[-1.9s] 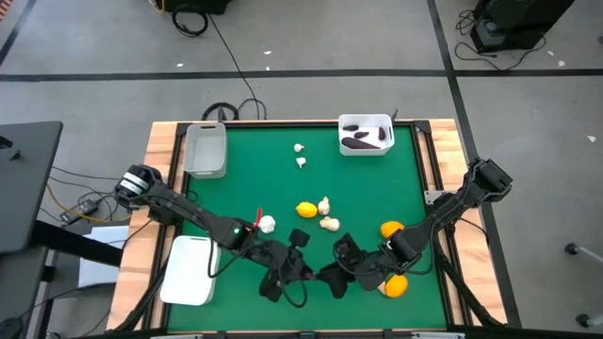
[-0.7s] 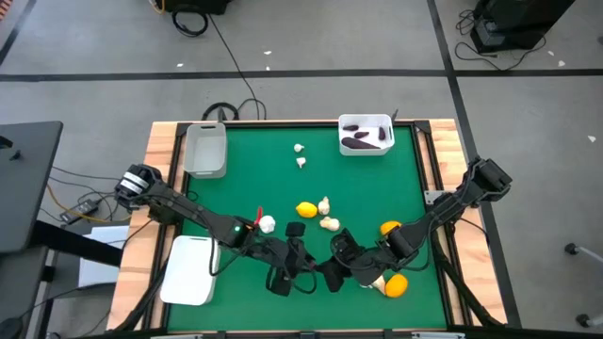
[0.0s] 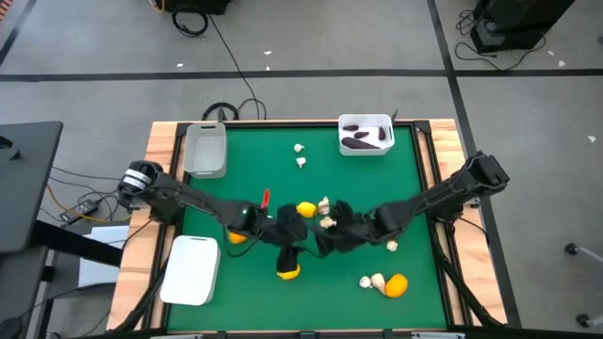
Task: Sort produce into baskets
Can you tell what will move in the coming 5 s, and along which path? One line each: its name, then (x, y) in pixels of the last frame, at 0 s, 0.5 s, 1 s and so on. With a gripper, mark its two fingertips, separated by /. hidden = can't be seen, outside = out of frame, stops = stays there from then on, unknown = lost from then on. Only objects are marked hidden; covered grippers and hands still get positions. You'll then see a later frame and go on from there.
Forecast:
robot's left gripper: (306, 237)/(306, 250) (300, 202)/(302, 213) (280, 184)/(283, 194) (277, 164)/(282, 174) (280, 163)/(286, 172) (282, 174)/(286, 183) (278, 186)/(281, 196) (284, 197)/(286, 206) (274, 201)/(277, 209) (271, 186)/(276, 191) (267, 168)/(272, 173)
robot's right gripper: (323, 232)/(324, 231) (332, 181)/(333, 181) (354, 143)/(355, 142) (366, 133)/(369, 132) (358, 131)/(366, 128) (328, 140)/(336, 135) (317, 183)/(324, 177) (315, 208)/(320, 200) (310, 186)/(315, 178) (302, 165)/(306, 158) (300, 165)/(304, 157)

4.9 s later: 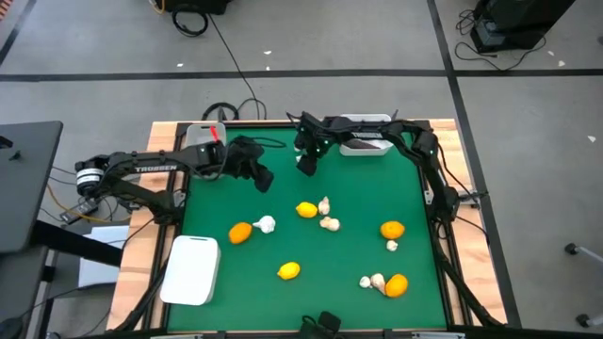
small white garlic: (301, 162) hidden hidden hidden hidden (290, 131) (287, 128) (274, 126) (236, 131) hidden hidden
robot's left gripper: (267, 169)/(273, 174) (265, 163)/(270, 168) (265, 163)/(270, 168) (275, 155)/(280, 160) (283, 136)/(290, 147) (283, 125)/(291, 139) (285, 125)/(290, 134) (273, 126)/(277, 130) (221, 137)/(226, 139) (199, 145)/(211, 145) (200, 143)/(214, 143)
robot's right gripper: (302, 166)/(307, 158) (299, 161)/(303, 154) (304, 155)/(304, 155) (304, 151)/(304, 151) (296, 129)/(296, 129) (289, 125)/(290, 125) (288, 124)/(288, 124) (289, 122)/(292, 118) (294, 136)/(300, 132) (298, 147)/(303, 141) (297, 150)/(301, 144)

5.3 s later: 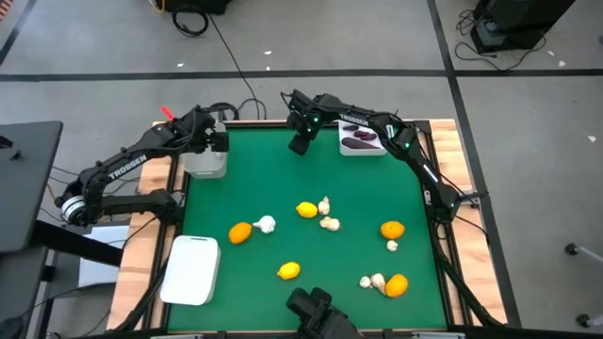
small white garlic: hidden (219, 152) hidden hidden hidden hidden hidden hidden hidden hidden (215, 166)
small white garlic: hidden hidden hidden (269, 143) (259, 150) (257, 157) (261, 158) (240, 150) hidden hidden hidden
robot's left gripper: (203, 142)/(217, 142) (223, 131)/(235, 134) (249, 135)/(255, 143) (257, 139)/(262, 150) (264, 151)/(266, 165) (266, 157)/(267, 170) (267, 157)/(267, 165) (245, 152)/(248, 157) (215, 142)/(220, 145) (209, 144)/(220, 149) (223, 156)/(235, 162)
robot's right gripper: (297, 148)/(298, 145) (296, 149)/(297, 149) (281, 138)/(281, 138) (273, 143)/(273, 143) (262, 151)/(262, 150) (260, 155)/(260, 155) (264, 160)/(264, 160) (278, 158)/(285, 153) (287, 165)/(293, 158) (306, 166)/(311, 157) (323, 200)/(325, 191)

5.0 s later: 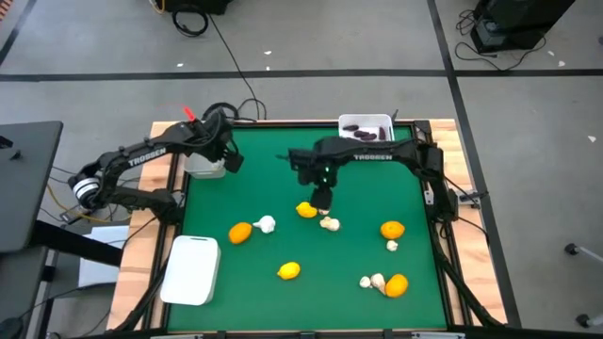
cream garlic bulb: (324, 205) hidden hidden (308, 193) (296, 198) (294, 200) (292, 199) (290, 198) (281, 183) (277, 161) hidden
robot's left gripper: (223, 156)/(235, 162) (238, 158)/(248, 166) (238, 158)/(249, 166) (248, 161)/(256, 171) (266, 162)/(270, 173) (260, 165)/(265, 177) (258, 168)/(262, 179) (257, 168)/(262, 179) (259, 171)/(264, 181) (269, 158)/(276, 165) (280, 161)/(284, 166)
robot's right gripper: (323, 200)/(325, 191) (323, 212)/(324, 202) (325, 208)/(325, 201) (320, 200)/(320, 200) (300, 181)/(300, 181) (291, 198)/(291, 186) (295, 206)/(294, 190) (291, 208)/(291, 197) (279, 190)/(280, 182) (277, 168)/(278, 158) (275, 169)/(276, 159)

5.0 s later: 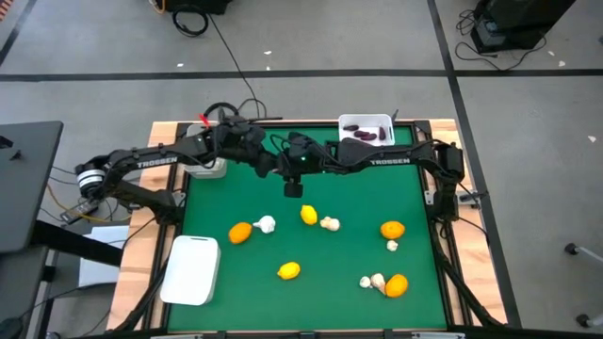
cream garlic bulb: (330, 224) (330, 224) (330, 224) (330, 224) (330, 224) (330, 224) (329, 224) (327, 221) hidden (301, 212) (296, 209)
robot's left gripper: (280, 161)/(284, 166) (276, 160)/(281, 162) (277, 156)/(281, 157) (242, 147)/(247, 148) (206, 140)/(216, 142) (204, 144)/(222, 146) (240, 165)/(252, 170) (255, 176)/(265, 184) (261, 187)/(269, 198) (280, 195)/(280, 213) (288, 195)/(285, 214)
robot's right gripper: (275, 169)/(276, 159) (273, 162)/(275, 152) (272, 160)/(275, 149) (289, 172)/(296, 159) (285, 181)/(290, 167) (308, 189)/(313, 176) (332, 222)/(332, 209) (329, 229)/(331, 215) (329, 219)/(330, 215) (307, 220)/(308, 216) (297, 213)/(298, 209)

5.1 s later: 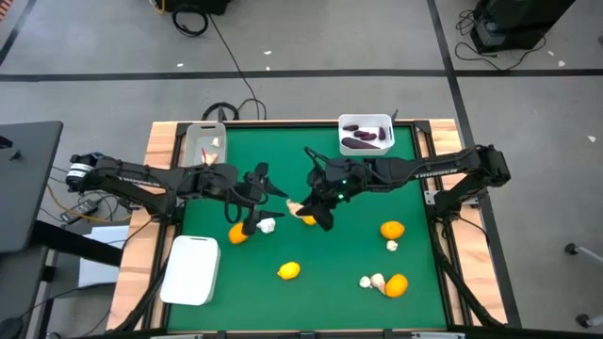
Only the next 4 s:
cream garlic bulb: (295, 208) (293, 208) (295, 206) (271, 193) (242, 178) (212, 162) (205, 158) stops
robot's left gripper: (288, 197)/(285, 214) (291, 201)/(289, 213) (290, 204)/(290, 207) (268, 175)/(269, 176) (222, 153)/(223, 154) (202, 149)/(208, 150) (233, 156)/(241, 162) (265, 196)/(266, 208) (270, 212)/(272, 232)
robot's right gripper: (297, 213)/(298, 209) (294, 214)/(295, 210) (295, 213)/(295, 208) (318, 200)/(330, 189) (323, 195)/(333, 184) (325, 195)/(335, 183) (316, 195)/(326, 183) (308, 195)/(318, 184) (309, 212)/(317, 200)

